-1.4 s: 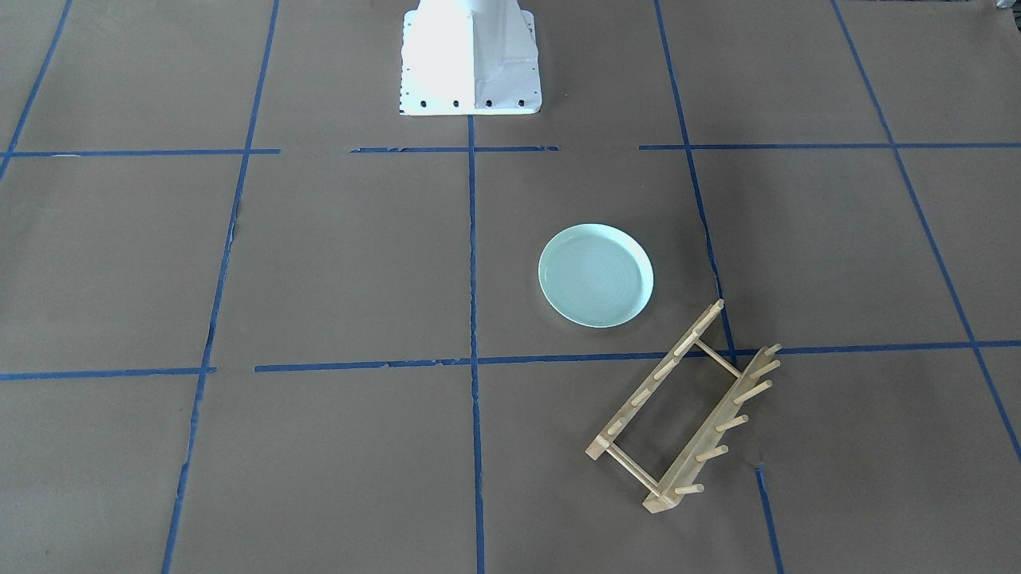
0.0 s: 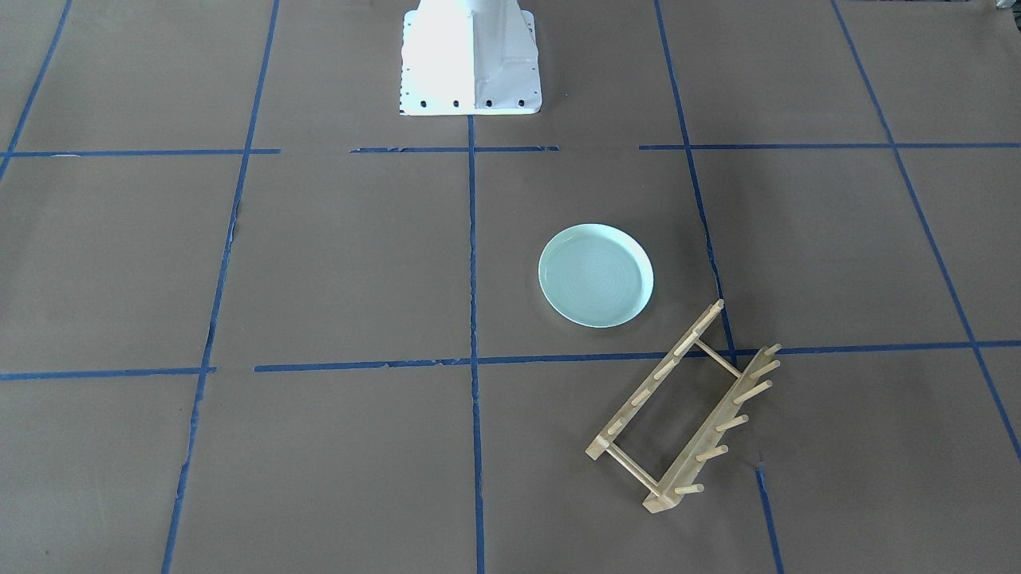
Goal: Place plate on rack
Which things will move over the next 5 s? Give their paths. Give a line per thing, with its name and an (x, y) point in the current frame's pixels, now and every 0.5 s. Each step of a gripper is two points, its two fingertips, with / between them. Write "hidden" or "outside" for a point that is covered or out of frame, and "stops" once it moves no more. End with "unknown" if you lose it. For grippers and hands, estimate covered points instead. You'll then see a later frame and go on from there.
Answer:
light blue plate: (595, 276) (595, 276) (595, 276) (595, 276) (595, 276) (595, 276) (593, 278) (590, 282) (602, 296) (623, 314) (667, 361)
robot's left gripper: outside (994, 233)/(936, 226) (776, 246)/(717, 246) (625, 242)/(568, 242) (582, 258)/(531, 260) (570, 272)/(526, 273) (557, 282)/(533, 283) (543, 283)/(541, 283) (525, 273)/(523, 273) (555, 267)/(553, 267) (676, 347)/(676, 346)

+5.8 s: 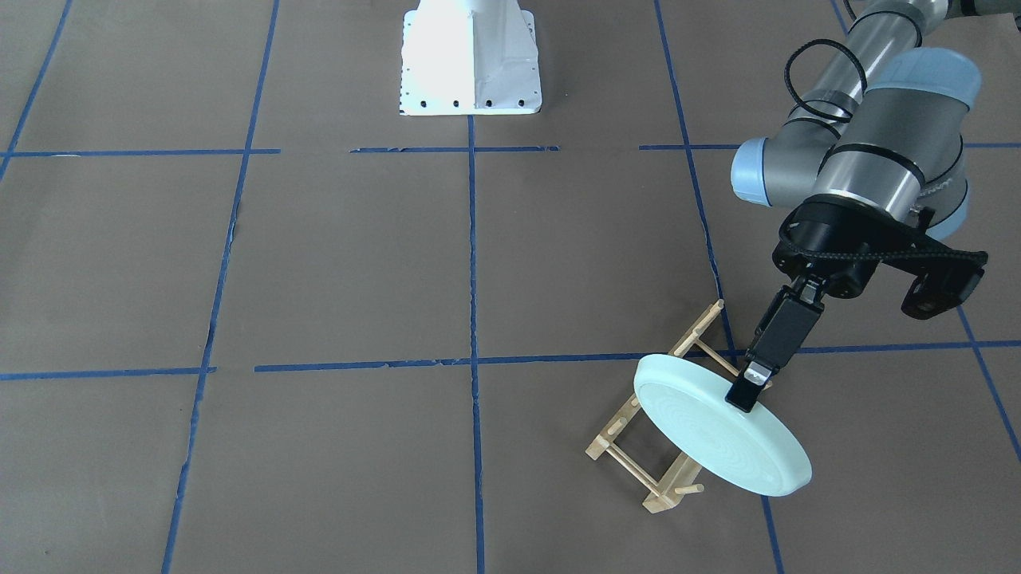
light blue plate: (723, 424) (705, 426) (691, 424) (685, 428) (680, 432) (675, 438) stops
robot's left gripper: (737, 406)/(737, 406) (718, 413)/(718, 413) (699, 414)/(699, 414) (683, 415)/(683, 415) (680, 419)/(680, 419) (703, 413)/(697, 415) (806, 394)/(781, 398) (959, 328)/(909, 324) outside outside outside

